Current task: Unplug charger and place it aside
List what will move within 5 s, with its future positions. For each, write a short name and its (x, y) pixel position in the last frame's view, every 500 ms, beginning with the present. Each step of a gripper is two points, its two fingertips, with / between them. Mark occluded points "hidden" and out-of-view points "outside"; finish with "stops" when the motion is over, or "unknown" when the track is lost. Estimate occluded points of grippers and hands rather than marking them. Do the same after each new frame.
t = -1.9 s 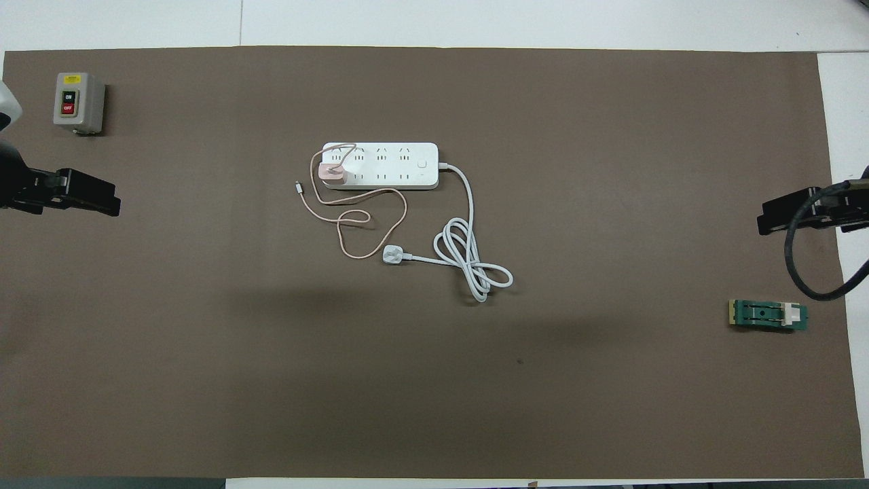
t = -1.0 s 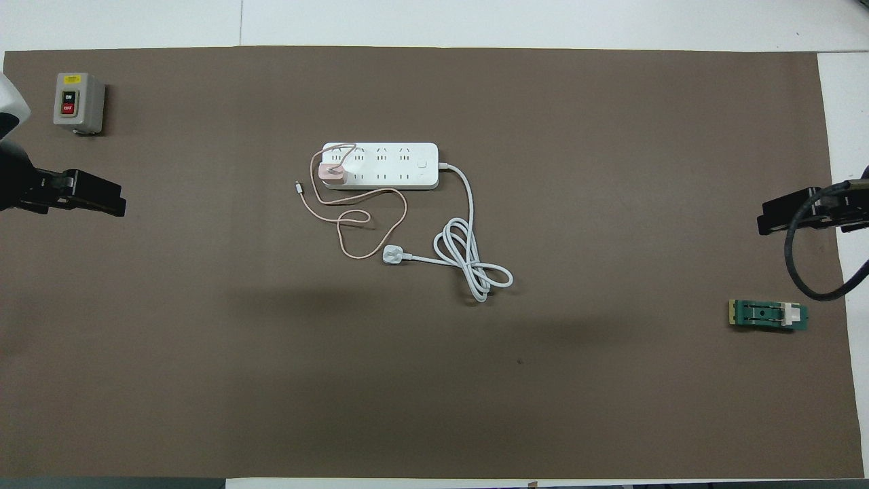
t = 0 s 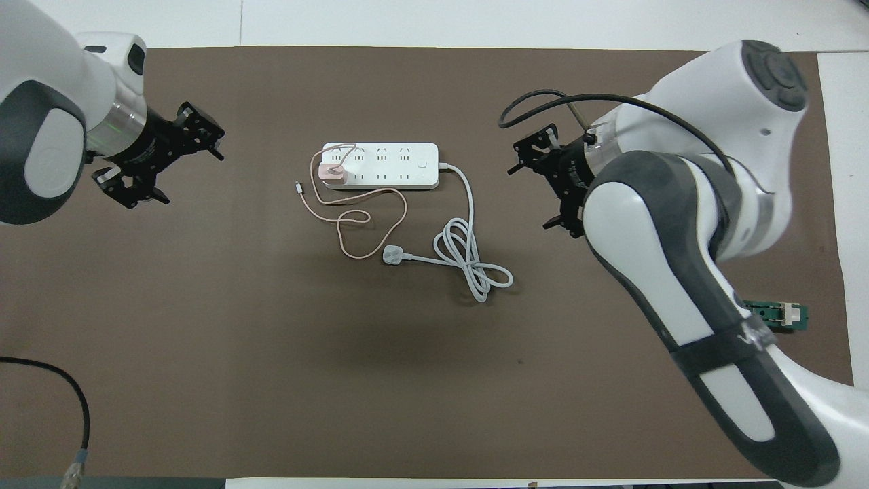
robot's left gripper: (214, 158)/(163, 198) (272, 119)/(258, 169) (316, 129)/(321, 177) (322, 144)/(327, 191) (332, 157)/(336, 196) (333, 166)/(334, 182) stops
robot's right gripper: (551, 221)/(518, 173) (461, 188)/(450, 138) (417, 178)/(414, 133) (410, 182)/(406, 137) (416, 184)/(412, 140) (416, 180)/(412, 136) (413, 180)/(409, 136) (409, 182)/(406, 138) (426, 178)/(422, 134) (427, 180)/(421, 137) (421, 179)/(415, 135)

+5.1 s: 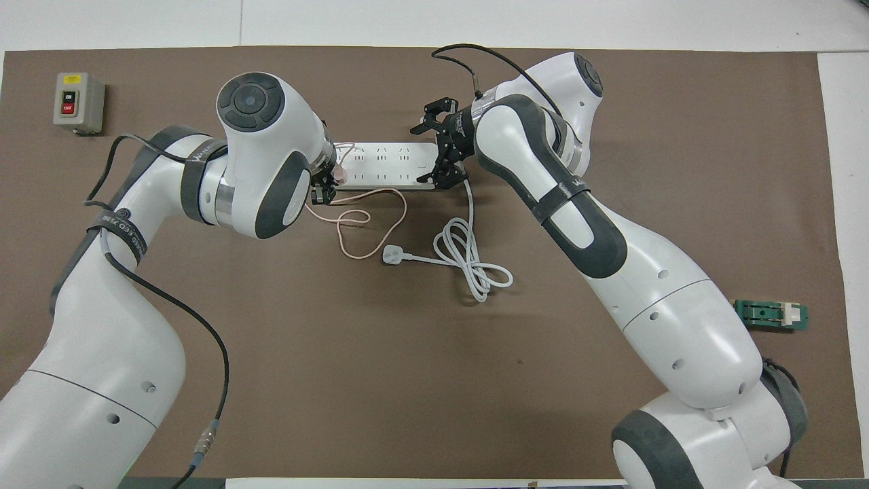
pink charger with cable: (331, 171) (331, 171) (331, 171) (331, 171) (331, 171) (331, 171) (331, 171) (325, 166) (224, 156) (135, 159) (105, 175)
robot's left gripper: (332, 166)/(334, 182) (332, 166)/(334, 182) (332, 166)/(334, 182) (332, 166)/(333, 182) (332, 166)/(334, 182) (332, 166)/(333, 182) (332, 166)/(333, 181) (296, 145)/(297, 162) (207, 142)/(206, 162) (98, 155)/(92, 173) (105, 165)/(97, 182)
robot's right gripper: (420, 178)/(414, 134) (419, 186)/(412, 143) (417, 182)/(410, 139) (409, 183)/(403, 139) (407, 186)/(400, 142) (406, 185)/(399, 144) (406, 185)/(400, 144) (406, 185)/(400, 143) (406, 185)/(400, 143) (410, 184)/(403, 141) (456, 139)/(449, 88)

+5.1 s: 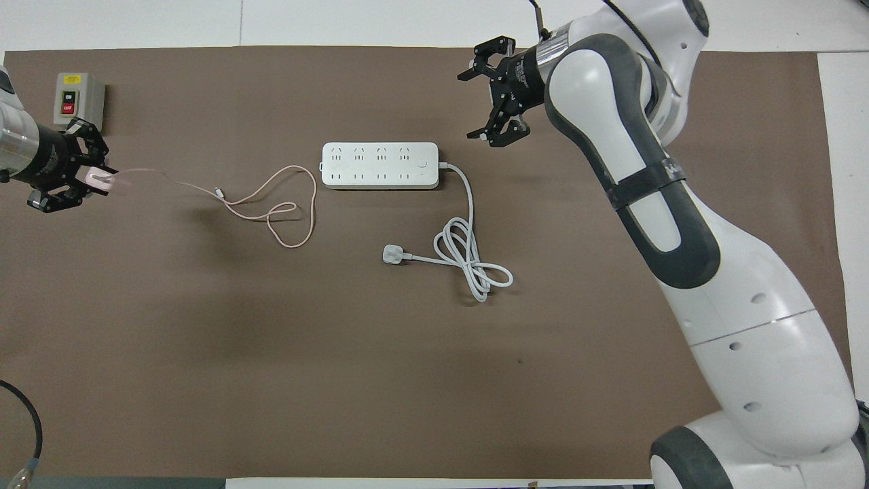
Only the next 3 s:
pink charger with cable: (102, 179) (112, 199) (128, 211) (136, 217) stops
robot's left gripper: (111, 174)/(102, 191) (107, 189)/(97, 208) (91, 164)/(54, 213) (66, 196)/outside (78, 233)/(2, 242) (88, 223)/(15, 232) (91, 225)/(17, 233)
robot's right gripper: (473, 133)/(465, 80) (594, 128)/(562, 70) (760, 123)/(693, 97) outside/(818, 163) outside/(817, 227) stops

